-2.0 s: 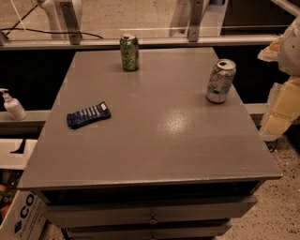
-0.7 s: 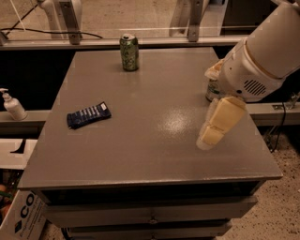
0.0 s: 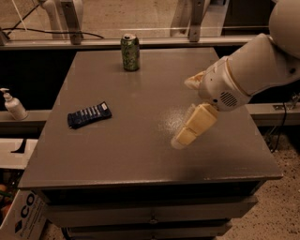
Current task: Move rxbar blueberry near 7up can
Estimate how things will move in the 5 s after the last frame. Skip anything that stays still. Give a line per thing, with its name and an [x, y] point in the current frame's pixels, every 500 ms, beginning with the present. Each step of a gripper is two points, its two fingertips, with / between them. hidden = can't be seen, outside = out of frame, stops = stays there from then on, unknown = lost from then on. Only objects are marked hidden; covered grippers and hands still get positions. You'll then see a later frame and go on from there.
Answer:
robot gripper: [175, 145]/[186, 83] [166, 150]/[176, 91] [159, 152]/[170, 96] [154, 153]/[164, 99] [135, 152]/[150, 100] [117, 146]/[141, 95] [103, 138]/[134, 90] [92, 134]/[128, 89] [82, 132]/[120, 89] [77, 132]/[112, 91] [75, 130]/[105, 94]

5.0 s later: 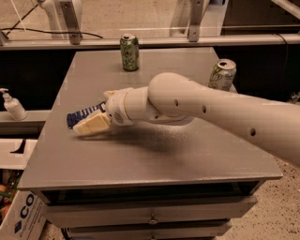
blue rxbar blueberry bar: [89, 115] [89, 115] [89, 114] [89, 114] [89, 114] [89, 114] [89, 114] [89, 114] [80, 104] [78, 98] [98, 113]
robot gripper: [75, 130]/[105, 94] [79, 126]/[102, 98] [83, 122]/[99, 102] [86, 119]/[97, 105] [86, 119]/[97, 105] [86, 119]/[97, 105] [86, 119]/[97, 105] [86, 118]/[97, 105] [78, 108]/[89, 94] [75, 103]/[86, 88] [94, 117]/[105, 103]

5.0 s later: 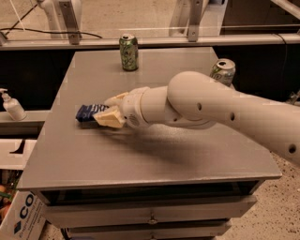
blue rxbar blueberry bar: [98, 113] [120, 110] [139, 102] [155, 103] [157, 101] [179, 100] [200, 100] [214, 104] [224, 105] [229, 107] [230, 107]
silver and green 7up can: [221, 81] [221, 81] [221, 81] [221, 81] [221, 81] [221, 81] [221, 81] [222, 81] [226, 79] [229, 77] [231, 76]
robot gripper: [94, 117]/[105, 103] [116, 114]/[127, 100] [135, 106]/[147, 93] [149, 106]/[162, 93] [152, 104]/[165, 91] [173, 103]/[187, 92] [195, 102]/[209, 92] [209, 106]/[223, 97] [219, 107]/[232, 98] [224, 106]/[239, 98] [222, 109]/[248, 96]

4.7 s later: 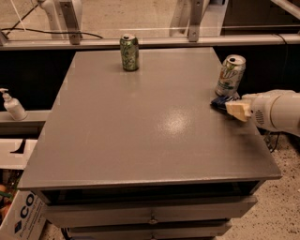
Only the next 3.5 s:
robot gripper: [226, 105]/[241, 97] [220, 110]/[252, 95] [215, 115]/[262, 92] [216, 117]/[272, 89] [221, 116]/[274, 86] [223, 119]/[274, 85] [228, 123]/[275, 85] [231, 126]/[276, 85]

